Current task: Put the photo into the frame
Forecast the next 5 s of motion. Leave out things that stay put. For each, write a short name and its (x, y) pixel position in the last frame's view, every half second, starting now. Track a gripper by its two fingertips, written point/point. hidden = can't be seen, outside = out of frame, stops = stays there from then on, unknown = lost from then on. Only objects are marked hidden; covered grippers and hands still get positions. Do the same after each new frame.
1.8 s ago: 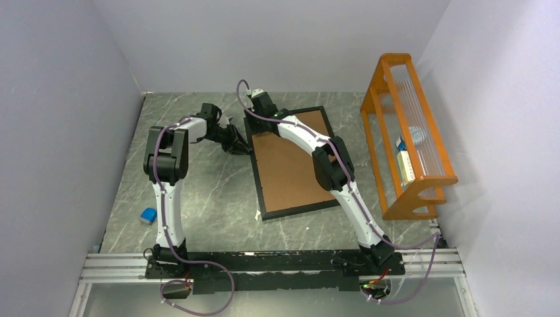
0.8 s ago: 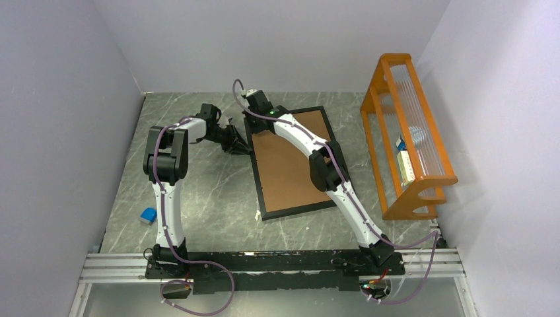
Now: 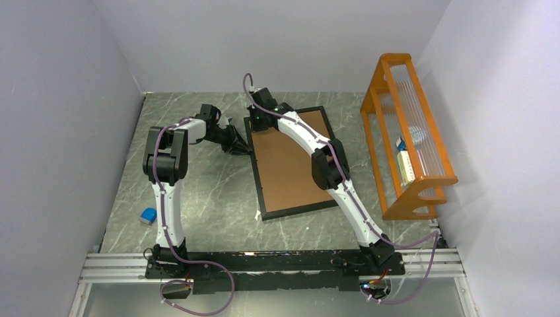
black picture frame with brown backing: (297, 161) (297, 161) (297, 161) (297, 161) (296, 161) (289, 162) (277, 165) stops
robot's left gripper: (250, 154)/(252, 151) (248, 156)/(252, 151) (248, 156)/(256, 146) (247, 156)/(256, 146) (248, 155)/(257, 146) (248, 149)/(255, 140) (247, 134)/(253, 127) (207, 131)/(218, 119) (202, 178)/(213, 167) (209, 188)/(215, 181) (210, 189)/(215, 184)
robot's right gripper: (255, 132)/(255, 132) (280, 128)/(284, 128) (317, 129)/(341, 128) (326, 152)/(349, 153) (322, 157)/(344, 161) (315, 167)/(337, 170) (290, 198)/(312, 194) (274, 171)/(292, 164) (236, 186)/(236, 186) (227, 199)/(227, 199) (232, 193)/(232, 193)

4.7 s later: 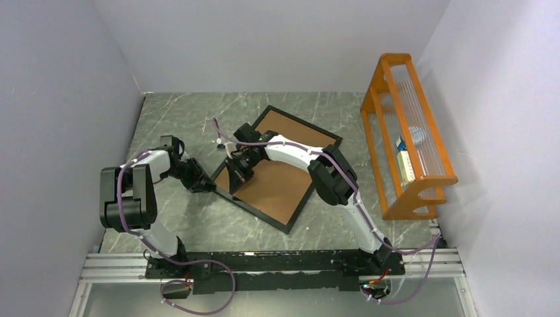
black picture frame with brown backing: (277, 165) (277, 165) (277, 165) (277, 165) (277, 165) (277, 165) (277, 165) (277, 165) (277, 165) (272, 172) (267, 180)
robot's left gripper: (210, 190)/(215, 184) (210, 189)/(215, 184) (211, 190)/(215, 184) (211, 189)/(215, 185) (211, 189)/(215, 184) (211, 189)/(215, 184) (207, 186)/(218, 174) (212, 188)/(222, 173) (214, 181)/(223, 167) (207, 150)/(214, 138) (201, 157)/(211, 143)
robot's right gripper: (230, 193)/(231, 193) (231, 193)/(231, 193) (229, 194)/(229, 194) (230, 193)/(230, 193) (231, 193)/(232, 192) (234, 183)/(239, 182) (270, 130)/(287, 128) (294, 115)/(314, 115) (301, 125)/(320, 126) (307, 157)/(327, 159) (302, 148)/(324, 151)

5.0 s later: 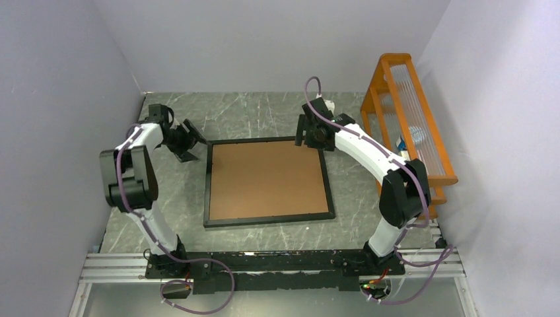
black picture frame with brown backing: (267, 180) (267, 180) (267, 180) (268, 180) (270, 180) (271, 179) (272, 179) (274, 179) stops
robot's left gripper: (198, 158)/(209, 144) (206, 194)/(209, 189) (206, 196)/(207, 195) (209, 197)/(209, 196) (209, 197)/(209, 196) (210, 197)/(210, 197) (208, 205)/(208, 205) (208, 203)/(211, 199) (217, 205)/(220, 201) stops
robot's right gripper: (299, 144)/(320, 148) (231, 169)/(234, 169) (211, 182)/(212, 183) (207, 189)/(208, 189) (212, 191)/(213, 192) (211, 191)/(215, 193) (212, 190)/(219, 193) (216, 191)/(223, 194) (218, 191)/(224, 193) (224, 192)/(229, 193) (228, 185)/(235, 187)

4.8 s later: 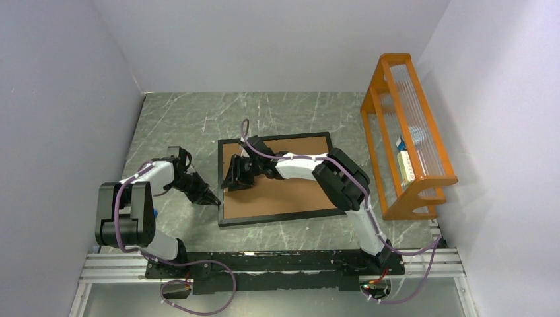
black picture frame with brown backing: (278, 178) (278, 178) (278, 178) (277, 176) (271, 169) stops
robot's left gripper: (217, 203)/(219, 202) (215, 199)/(221, 192) (210, 176)/(221, 164) (218, 165)/(227, 154) (222, 139)/(227, 128) (187, 138)/(198, 124) (190, 185)/(202, 172) (201, 191)/(207, 183) stops
robot's right gripper: (225, 189)/(232, 191) (268, 161)/(279, 163) (320, 159)/(342, 165) (318, 170)/(339, 177) (307, 184)/(325, 187) (306, 168)/(325, 171) (227, 174)/(231, 172) (220, 193)/(222, 192) (222, 187)/(223, 187) (224, 184)/(226, 183) (218, 188)/(218, 188)

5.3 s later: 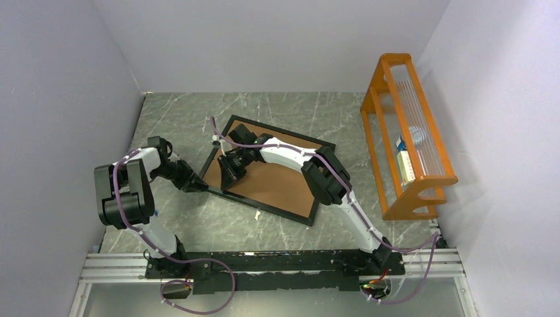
black picture frame with brown backing: (268, 167) (268, 167) (268, 167) (268, 167) (269, 165) (271, 159) (273, 153) (269, 170) stops
robot's left gripper: (203, 190)/(206, 185) (203, 190)/(206, 185) (203, 190)/(206, 185) (203, 190)/(206, 185) (202, 188)/(208, 180) (204, 157)/(207, 151) (210, 145)/(213, 139) (211, 147)/(218, 137) (218, 166)/(223, 160) (221, 170)/(224, 166) (221, 170)/(224, 166)
robot's right gripper: (222, 189)/(223, 189) (224, 189)/(225, 188) (224, 189)/(226, 188) (226, 181)/(229, 179) (260, 135)/(268, 135) (300, 121)/(315, 124) (305, 134)/(321, 139) (303, 164)/(322, 168) (254, 153)/(263, 153) (225, 175)/(227, 175) (227, 182)/(228, 182)

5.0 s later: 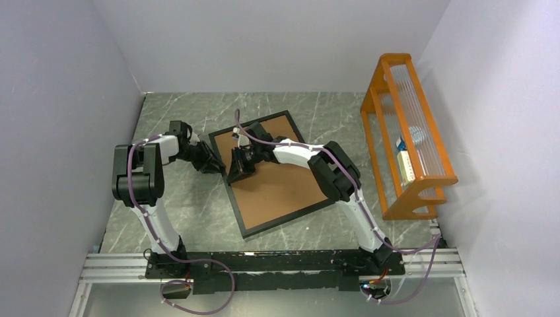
robot's right gripper: (227, 182)/(228, 182) (227, 180)/(229, 180) (228, 178)/(229, 178) (225, 176)/(226, 176) (226, 180)/(226, 180) (227, 180)/(227, 180) (228, 179)/(229, 179) (226, 179)/(230, 180) (227, 181)/(231, 181) (232, 176)/(237, 176) (244, 189)/(247, 189)

